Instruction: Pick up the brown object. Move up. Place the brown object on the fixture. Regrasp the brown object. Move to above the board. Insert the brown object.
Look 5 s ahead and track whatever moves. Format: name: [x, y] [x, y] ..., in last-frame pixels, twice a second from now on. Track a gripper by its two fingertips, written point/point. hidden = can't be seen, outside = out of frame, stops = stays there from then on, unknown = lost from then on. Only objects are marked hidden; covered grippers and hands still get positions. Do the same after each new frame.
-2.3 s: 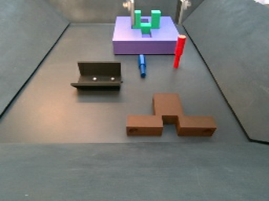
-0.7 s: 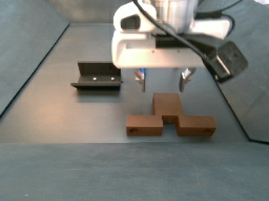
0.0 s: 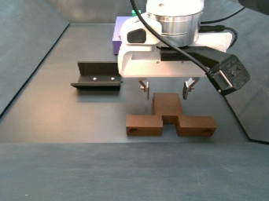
brown T-shaped block: [170, 118] [170, 118] [170, 118] [170, 117] [169, 116] [166, 114] [166, 113] [168, 102] [166, 95] [154, 92] [136, 82]
gripper: [147, 96]/[181, 97] [148, 98]/[181, 97] [148, 101]/[181, 101] [149, 103]/[182, 102] [157, 101]/[171, 101] [154, 100]/[168, 100] [154, 97]/[169, 98] [155, 89]/[170, 90] [157, 82]/[173, 83] [145, 75]/[161, 76] [132, 66]/[147, 68]

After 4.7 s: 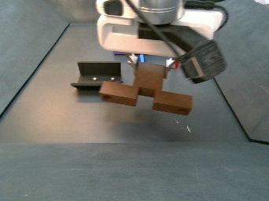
brown T-shaped block: [147, 90] [129, 77] [118, 67] [109, 63] [104, 63] [101, 65] [99, 67] [97, 68] [96, 69] [93, 70] [92, 69]
gripper: [140, 73]/[155, 75] [126, 59]/[141, 62] [113, 46]/[129, 49] [105, 39]/[120, 42] [99, 39]/[113, 41] [98, 43]/[112, 45] [95, 42]/[108, 43] [92, 47]/[105, 48] [89, 50]/[102, 50] [86, 51]/[99, 51] [84, 48]/[98, 48]

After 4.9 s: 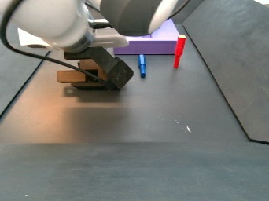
gripper: [84, 49]/[98, 49] [84, 47]/[98, 47] [83, 49]/[97, 49] [72, 44]/[103, 44] [62, 34]/[95, 34] [50, 29]/[85, 29] [46, 26]/[82, 25] [45, 17]/[81, 19] [43, 11]/[79, 15] [47, 13]/[82, 16] [63, 30]/[96, 31]

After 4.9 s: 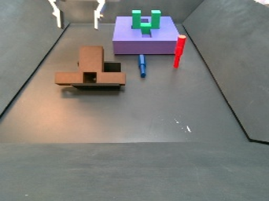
brown T-shaped block: [90, 70] [90, 70] [90, 70] [90, 70] [90, 70] [91, 70] [93, 69] [94, 68] [95, 68] [93, 65] [82, 13]
gripper: [60, 26]/[93, 28] [70, 39]/[102, 40] [74, 48]/[105, 49] [77, 54]/[107, 55] [78, 55]/[109, 56] [79, 57]/[109, 57] [88, 57]/[101, 57] [88, 56]/[101, 56] [88, 56]/[102, 56] [86, 55]/[101, 55] [74, 1]/[92, 2]

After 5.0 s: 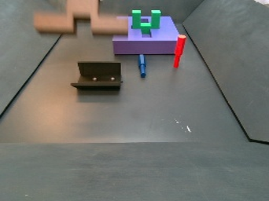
brown T-shaped block: [82, 13] hidden hidden hidden hidden hidden hidden [150, 1] [149, 2] [148, 2] [145, 4]
gripper: [74, 1]/[92, 2] outside outside outside outside outside outside outside outside outside outside

